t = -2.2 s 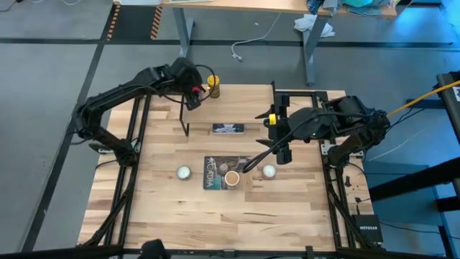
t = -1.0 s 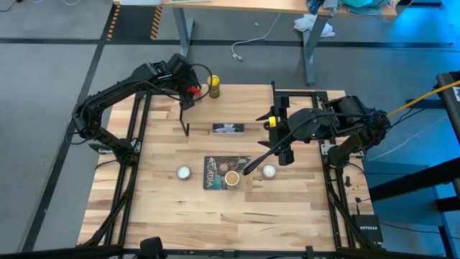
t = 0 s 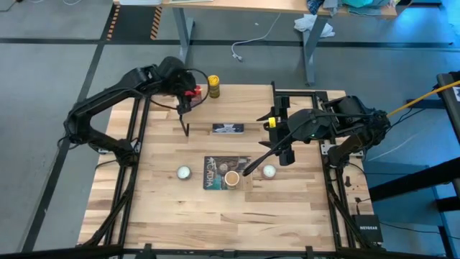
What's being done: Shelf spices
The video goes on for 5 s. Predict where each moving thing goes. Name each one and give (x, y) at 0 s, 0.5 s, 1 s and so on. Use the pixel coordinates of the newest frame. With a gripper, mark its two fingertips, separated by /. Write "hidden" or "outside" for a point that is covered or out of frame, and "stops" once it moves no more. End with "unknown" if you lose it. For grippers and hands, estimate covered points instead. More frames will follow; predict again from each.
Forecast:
red-lidded spice container: (194, 94) (194, 94) (195, 95) (195, 96) (196, 99) (192, 94) (191, 128) (194, 151) stops
robot's left gripper: (193, 86)/(195, 95) (191, 92)/(192, 102) (191, 83)/(195, 101) (192, 88)/(196, 104) (194, 93)/(196, 102) (192, 90)/(193, 99) (187, 122)/(187, 132) (195, 149)/(194, 158) (191, 152)/(191, 160) (193, 151)/(193, 160) (196, 147)/(197, 161)

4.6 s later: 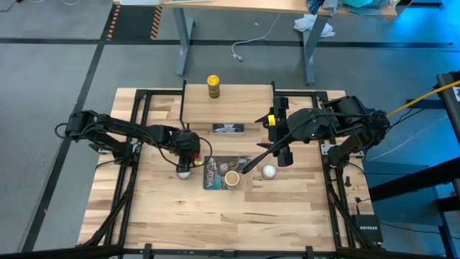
yellow-lidded spice jar: (213, 86) (213, 86) (213, 86) (213, 86) (213, 86) (213, 86) (213, 86) (214, 86) (208, 107) (213, 137) (229, 148)
robot's left gripper: (194, 152)/(193, 160) (195, 147)/(196, 161) (200, 126)/(202, 143) (199, 82)/(206, 98) (208, 75)/(215, 89) (215, 74)/(222, 87) (217, 79)/(222, 88) (220, 78)/(224, 87) (212, 93)/(213, 104) (217, 135)/(217, 147) (241, 138)/(241, 148)

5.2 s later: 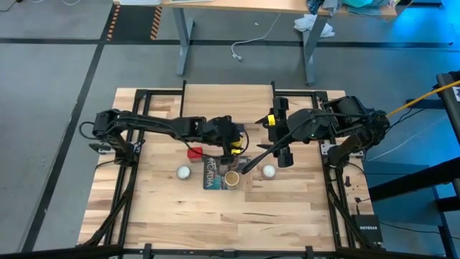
yellow-lidded spice jar: (235, 147) (243, 151) (247, 156) (251, 161) (250, 156) (246, 147) stops
robot's left gripper: (242, 139)/(243, 149) (250, 143)/(250, 152) (254, 141)/(255, 150) (264, 157)/(263, 166) (256, 148)/(257, 157) (251, 143)/(253, 152) (253, 138)/(255, 147) (252, 139)/(255, 151) (255, 133)/(259, 148) (210, 121)/(218, 139) (180, 117)/(189, 132)
robot's right gripper: (257, 145)/(255, 123) (257, 145)/(255, 123) (256, 144)/(255, 123) (256, 144)/(255, 123) (256, 144)/(255, 123) (256, 143)/(255, 122) (256, 143)/(255, 122) (256, 143)/(255, 122) (256, 143)/(255, 122) (258, 148)/(259, 127) (229, 164)/(229, 146)

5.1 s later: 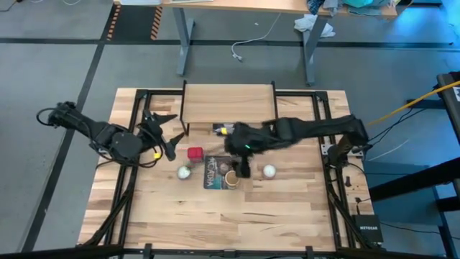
small clear spice shaker: (224, 169) (224, 169) (224, 169) (224, 169) (224, 169) (224, 169) (224, 169) (224, 169) (223, 168) (222, 166) (217, 145)
robot's left gripper: (178, 115)/(187, 130) (173, 113)/(183, 127) (176, 116)/(185, 131) (207, 144)/(207, 160) (222, 156)/(220, 170) (225, 161)/(222, 174) (226, 161)/(223, 174) (227, 162)/(225, 173) (226, 164)/(224, 173) (227, 164)/(225, 171) (219, 142)/(220, 150)
robot's right gripper: (225, 163)/(226, 146) (222, 163)/(224, 150) (212, 148)/(214, 134) (235, 128)/(238, 109) (248, 142)/(250, 120) stops

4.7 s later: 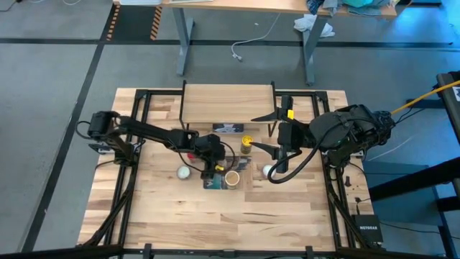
small clear spice shaker: (222, 165) (214, 132) (206, 99) (199, 85) (196, 84) (197, 85) (197, 85) stops
robot's left gripper: (224, 160)/(223, 167) (213, 124)/(214, 132) (202, 91)/(205, 98) (199, 84)/(201, 91) (199, 84)/(201, 90) (199, 83)/(202, 89) (197, 85)/(200, 90) (193, 85)/(196, 91) stops

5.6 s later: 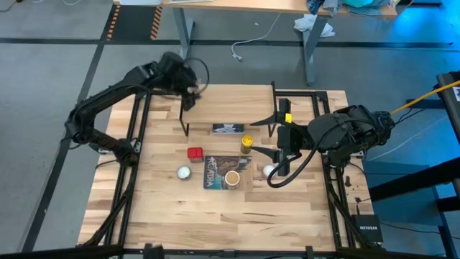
red-lidded spice container: (195, 154) (195, 154) (195, 154) (195, 154) (196, 155) (198, 155) (202, 150) (208, 128) (211, 101) (213, 90) (213, 84)
robot's left gripper: (198, 88)/(201, 97) (195, 134)/(195, 145) (192, 146)/(193, 157) (194, 147)/(197, 160) (193, 149)/(198, 162) (194, 155)/(197, 164) (198, 151)/(200, 159) (212, 119)/(211, 129) (212, 95)/(212, 104) (209, 82)/(210, 91) (210, 80)/(210, 88)

